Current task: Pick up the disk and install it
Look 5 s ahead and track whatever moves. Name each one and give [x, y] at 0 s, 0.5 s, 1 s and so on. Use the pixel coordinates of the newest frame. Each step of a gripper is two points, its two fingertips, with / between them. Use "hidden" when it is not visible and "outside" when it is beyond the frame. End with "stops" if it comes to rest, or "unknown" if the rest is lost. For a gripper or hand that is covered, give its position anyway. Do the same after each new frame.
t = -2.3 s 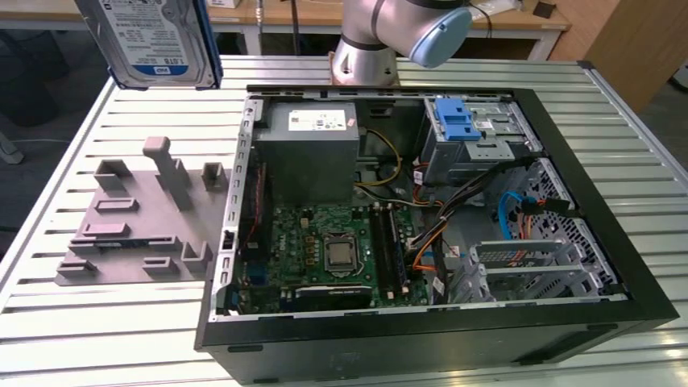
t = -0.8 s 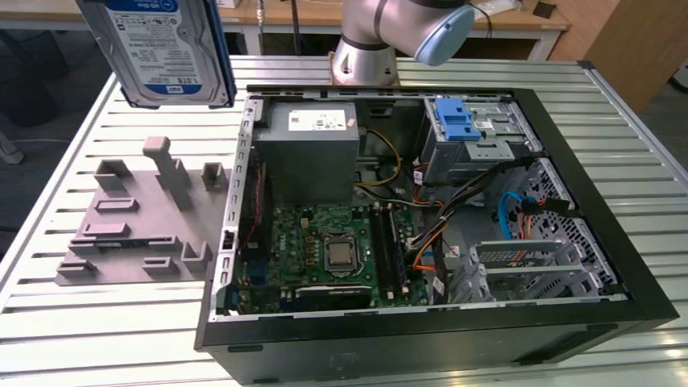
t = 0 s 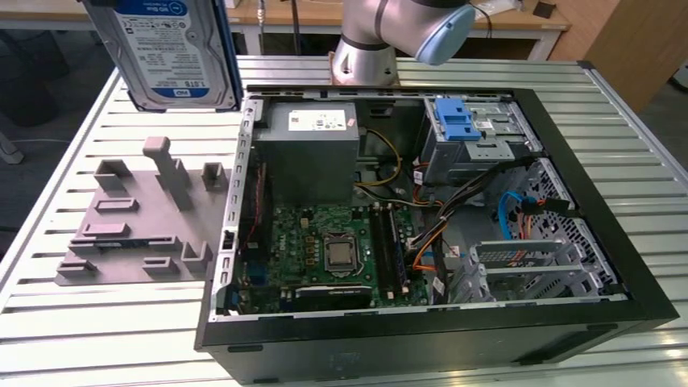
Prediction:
hard disk in blue caddy: [168, 38] [168, 38] [169, 39] [169, 40] [169, 41] [170, 41] [170, 43] [171, 47] [172, 50] [173, 54] [183, 57]
black robot gripper: [101, 5]/[111, 1] [102, 6]/[111, 2] [102, 7]/[112, 2] [103, 8]/[113, 3] [103, 8]/[113, 3] [104, 9]/[114, 4] [105, 11]/[114, 6] [105, 15]/[115, 9] [106, 19]/[115, 13] [106, 23]/[116, 16] [120, 27]/[129, 21]

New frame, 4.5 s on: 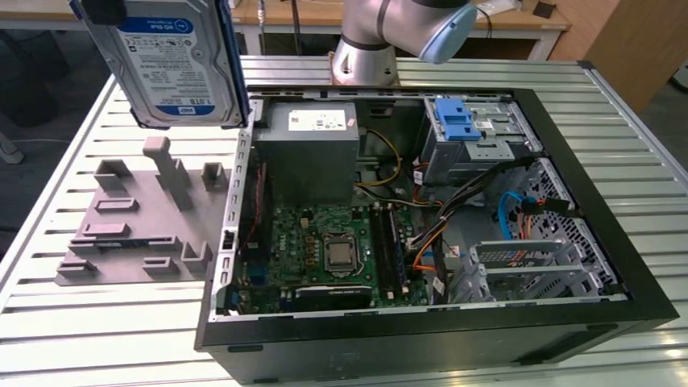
hard disk in blue caddy: [173, 54] [183, 57] [193, 61] [203, 65] [213, 68] [225, 70] [235, 71] [241, 71] [245, 72] stops
black robot gripper: [106, 23]/[116, 16] [120, 27]/[129, 21] [133, 32]/[142, 25] [146, 36]/[154, 29] [159, 41]/[167, 34] [174, 44]/[181, 37] [186, 45]/[192, 38] [192, 45]/[199, 38] [196, 46]/[203, 38] stops

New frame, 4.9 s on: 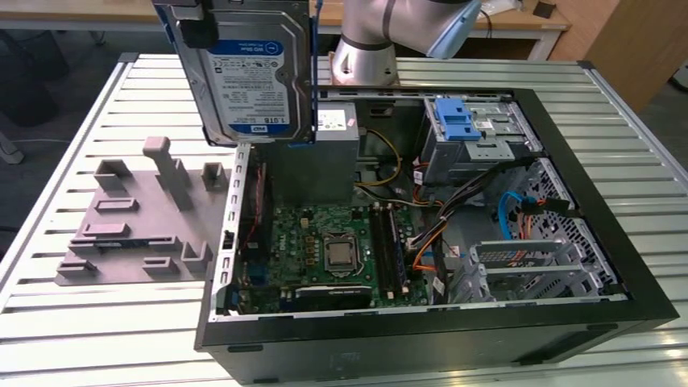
hard disk in blue caddy: [249, 72] [252, 73] [254, 73] [257, 74] [260, 74] [262, 75] [265, 75] [268, 76] [271, 76] [274, 77] [277, 78]
black robot gripper: [201, 46]/[208, 39] [204, 47]/[211, 39] [207, 48]/[213, 40] [210, 48]/[217, 41] [213, 49]/[219, 41] [216, 49]/[221, 42] [219, 50]/[224, 43] [222, 51]/[227, 43] [225, 51]/[230, 44] [228, 52]/[234, 45] [232, 53]/[237, 45]

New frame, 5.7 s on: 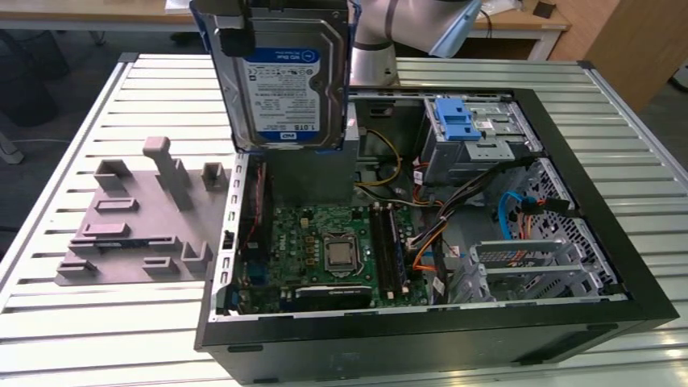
hard disk in blue caddy: [283, 80] [293, 81] [303, 83] [313, 85] [319, 85] [325, 86] [331, 86] [335, 86] [339, 87] [342, 87] [346, 87]
black robot gripper: [239, 55]/[243, 47] [251, 57]/[255, 50] [263, 59]/[267, 52] [274, 61]/[278, 54] [281, 62]/[284, 55] [287, 63]/[290, 55] [294, 63]/[296, 56] [298, 64]/[300, 56] [302, 64]/[304, 57] [306, 64]/[308, 57] [310, 65]/[312, 57]

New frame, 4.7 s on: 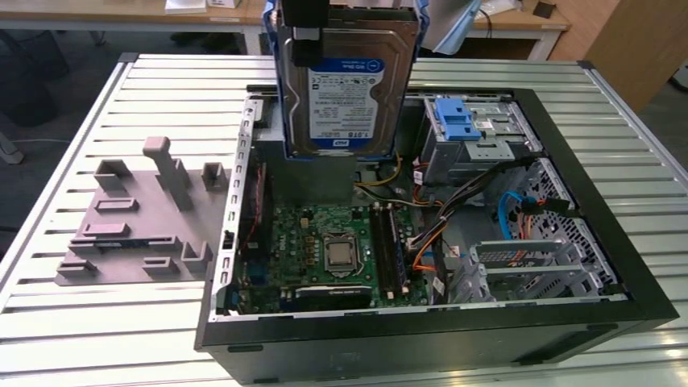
hard disk in blue caddy: [344, 87] [348, 87] [351, 88] [354, 88] [356, 88] [364, 90] [372, 92] [378, 94] [383, 96] [387, 97] [391, 98]
black robot gripper: [307, 65]/[310, 57] [311, 65]/[313, 57] [315, 65]/[316, 58] [318, 66]/[320, 58] [322, 67]/[323, 59] [330, 69]/[331, 61] [339, 71]/[339, 64] [346, 73]/[346, 65] [351, 75]/[351, 68] [356, 77]/[356, 69] [360, 78]/[360, 71]

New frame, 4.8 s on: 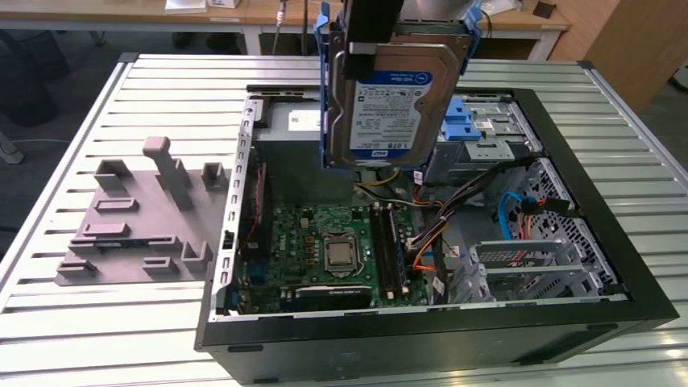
hard disk in blue caddy: [389, 98] [393, 99] [397, 100] [401, 102] [405, 103] [407, 104] [411, 105] [414, 107] [417, 108] [420, 109] [423, 110]
black robot gripper: [358, 77]/[358, 70] [362, 79]/[362, 71] [367, 80]/[366, 73] [371, 82]/[370, 74] [375, 84]/[374, 76] [379, 85]/[378, 77] [383, 86]/[381, 78] [387, 87]/[384, 80] [390, 89]/[388, 81] [393, 90]/[391, 82] [397, 91]/[395, 84]

